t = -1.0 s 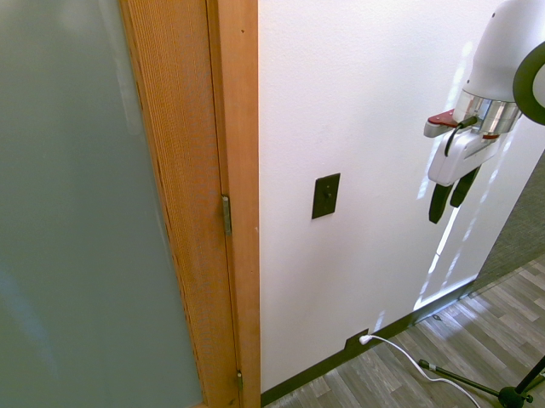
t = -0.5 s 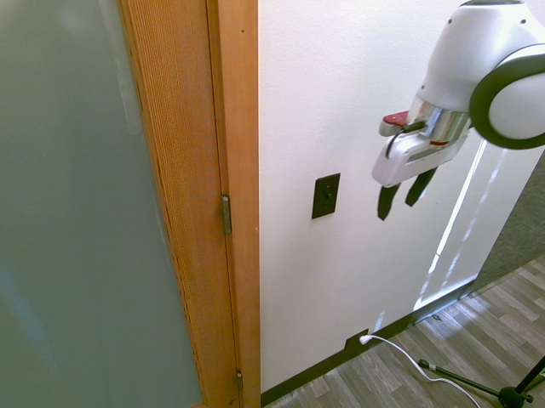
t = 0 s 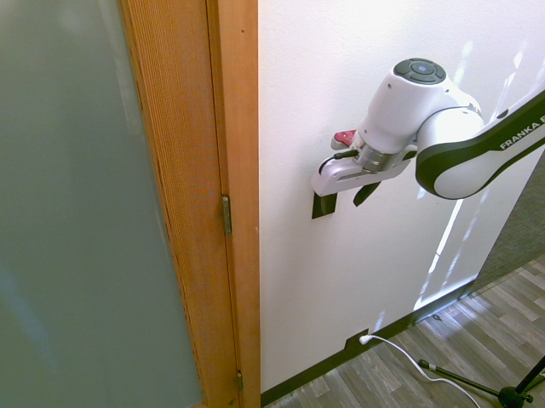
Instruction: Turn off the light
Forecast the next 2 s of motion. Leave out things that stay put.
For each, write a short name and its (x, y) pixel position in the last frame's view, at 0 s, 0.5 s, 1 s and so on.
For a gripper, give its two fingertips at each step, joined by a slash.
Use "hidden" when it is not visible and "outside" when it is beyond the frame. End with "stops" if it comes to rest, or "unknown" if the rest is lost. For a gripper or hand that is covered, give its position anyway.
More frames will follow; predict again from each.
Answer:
robot gripper: (325, 213)/(356, 206) (325, 204)/(349, 197) (327, 201)/(338, 195) (328, 202)/(332, 198) (327, 211)/(332, 207)

